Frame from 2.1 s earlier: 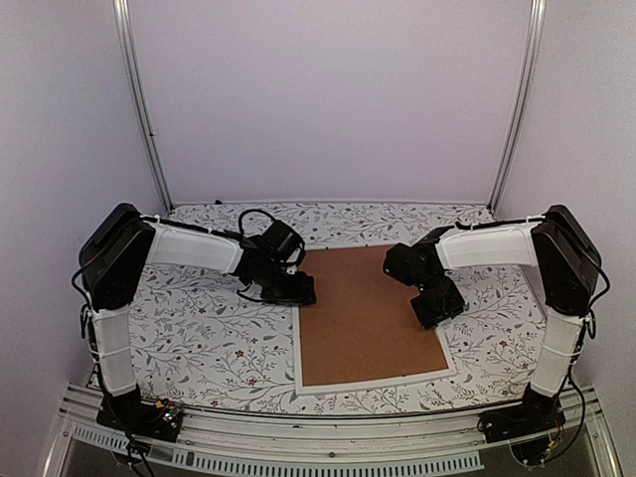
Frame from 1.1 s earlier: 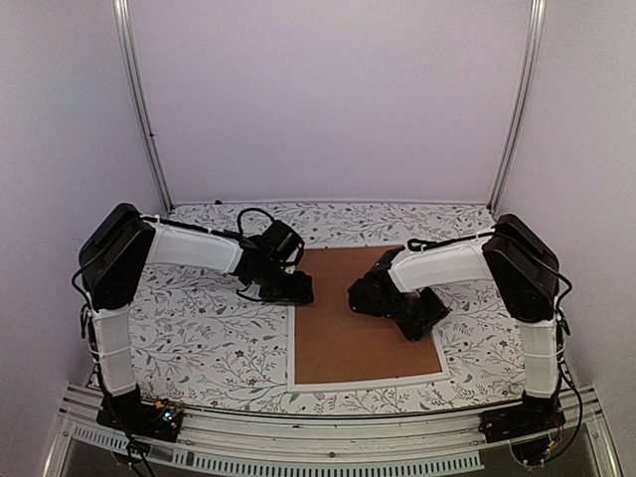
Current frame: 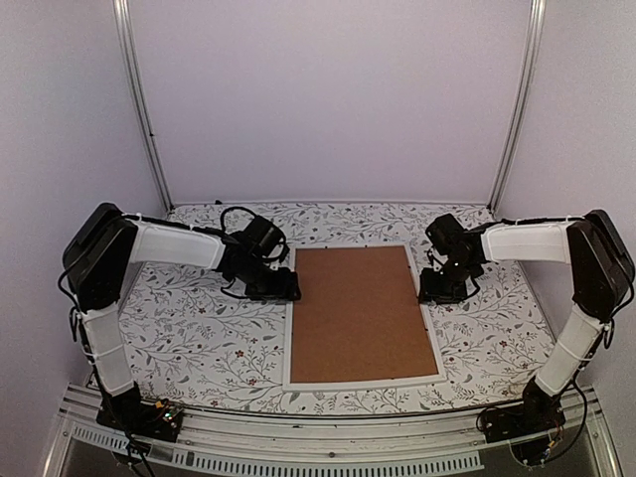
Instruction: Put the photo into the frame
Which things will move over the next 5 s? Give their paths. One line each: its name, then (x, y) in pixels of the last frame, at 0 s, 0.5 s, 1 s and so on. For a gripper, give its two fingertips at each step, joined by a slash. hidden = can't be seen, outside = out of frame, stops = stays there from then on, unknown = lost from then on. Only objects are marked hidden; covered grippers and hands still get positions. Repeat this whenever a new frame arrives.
white picture frame with brown backing: (358, 314) (358, 314) (348, 315) (342, 316) stops
robot's left gripper: (276, 299)/(300, 297) (268, 293)/(289, 290) (265, 289)/(286, 288) (252, 263)/(272, 262) (252, 265)/(273, 264) (254, 266)/(275, 267) (253, 264)/(274, 265) (252, 254)/(274, 255) (259, 264)/(280, 266) stops
robot's right gripper: (419, 300)/(436, 302) (415, 302)/(427, 303) (411, 305)/(418, 307) (404, 309)/(410, 311) stops

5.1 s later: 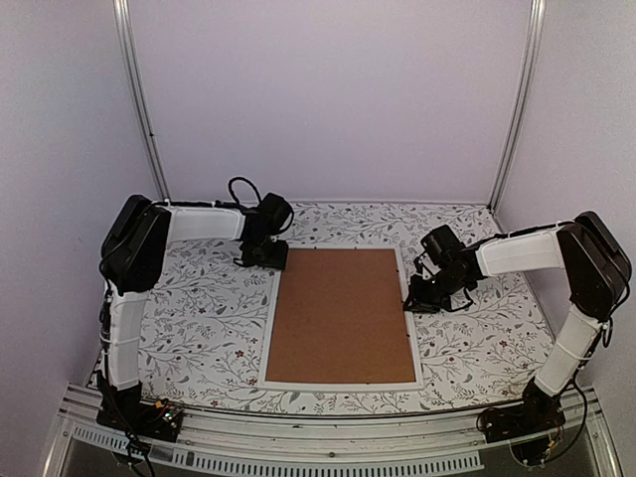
robot's left gripper: (260, 264)/(282, 266) (261, 264)/(283, 267) (263, 263)/(285, 268) (264, 264)/(285, 270) (265, 263)/(286, 271) (266, 260)/(286, 271) (270, 254)/(294, 259) (244, 299)/(268, 304) (244, 298)/(269, 302) stops

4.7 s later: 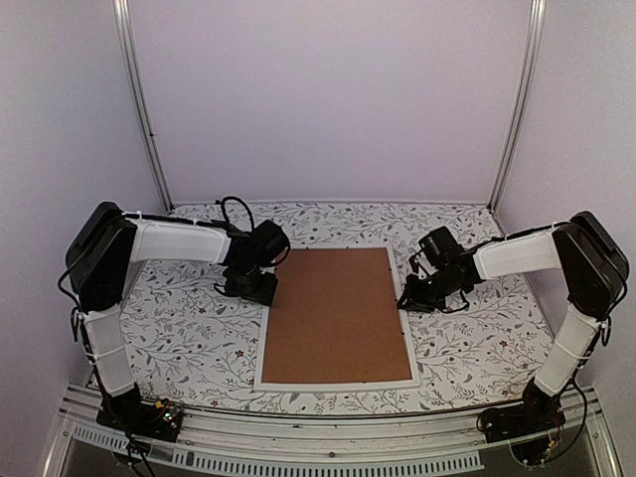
robot's left gripper: (242, 296)/(266, 300) (245, 294)/(270, 298) (247, 295)/(272, 300) (249, 295)/(273, 302) (251, 288)/(273, 302) (243, 287)/(280, 304) (227, 314)/(265, 331) (223, 320)/(261, 337) (225, 318)/(264, 336) (230, 315)/(266, 336) (236, 309)/(267, 337)

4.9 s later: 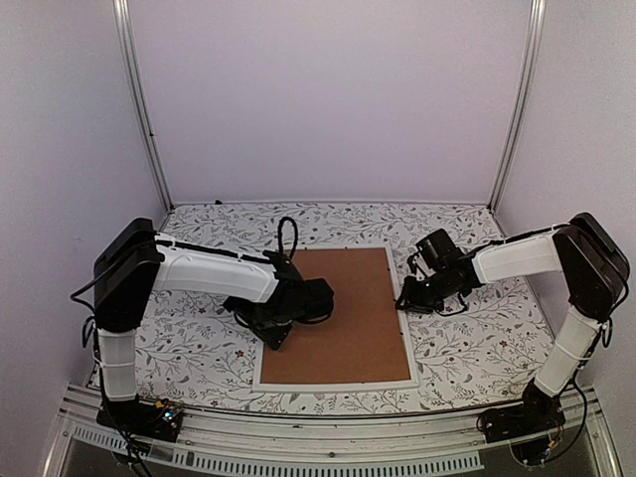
robot's left gripper: (234, 311)/(266, 337) (240, 308)/(268, 338) (245, 311)/(272, 342) (258, 301)/(296, 318) (234, 266)/(270, 264) (253, 260)/(285, 261) (263, 252)/(292, 259) (276, 252)/(297, 258) (291, 253)/(295, 255) (275, 254)/(286, 257) (280, 255)/(295, 259)
robot's right gripper: (396, 308)/(402, 309) (395, 308)/(402, 310) (393, 308)/(401, 310) (384, 311)/(393, 312) (396, 302)/(401, 302) (400, 289)/(405, 288) (395, 288)/(411, 281) (410, 285)/(427, 283) (416, 294)/(435, 293) stops

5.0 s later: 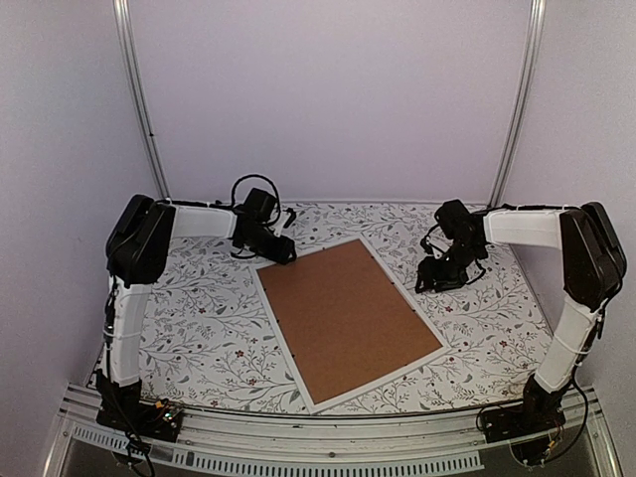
white picture frame with brown backing: (344, 315) (346, 313) (346, 312) (345, 308) (345, 308) (352, 312) (358, 315) (358, 315) (358, 315) (350, 316) (349, 313)
robot's left gripper: (281, 255)/(295, 259) (295, 252)/(299, 254) (289, 255)/(293, 257) (283, 257)/(287, 258) (258, 276)/(262, 275) (261, 308)/(267, 307) (250, 314)/(267, 310) (248, 313)/(268, 309) (249, 313)/(268, 309) (258, 309)/(277, 306) (259, 307)/(277, 305)
robot's right gripper: (417, 290)/(436, 290) (418, 294)/(437, 293) (418, 295)/(437, 295) (418, 295)/(437, 295) (426, 290)/(445, 292) (430, 289)/(450, 292) (443, 286)/(461, 291) (445, 295)/(461, 298) (444, 299)/(459, 302) (435, 299)/(448, 303) (431, 296)/(442, 301)

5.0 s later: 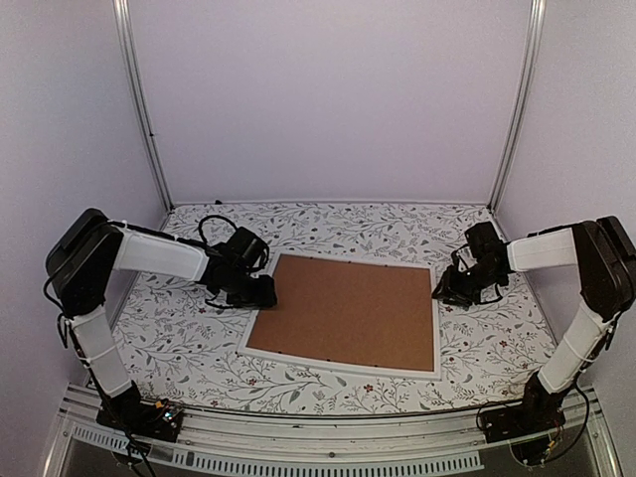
robot's right gripper: (431, 296)/(442, 301) (430, 294)/(444, 300) (433, 290)/(448, 298) (430, 291)/(441, 298) (433, 291)/(439, 295) (431, 291)/(439, 295) (433, 291)/(440, 295) (435, 292)/(442, 295) (434, 291)/(438, 293) stops

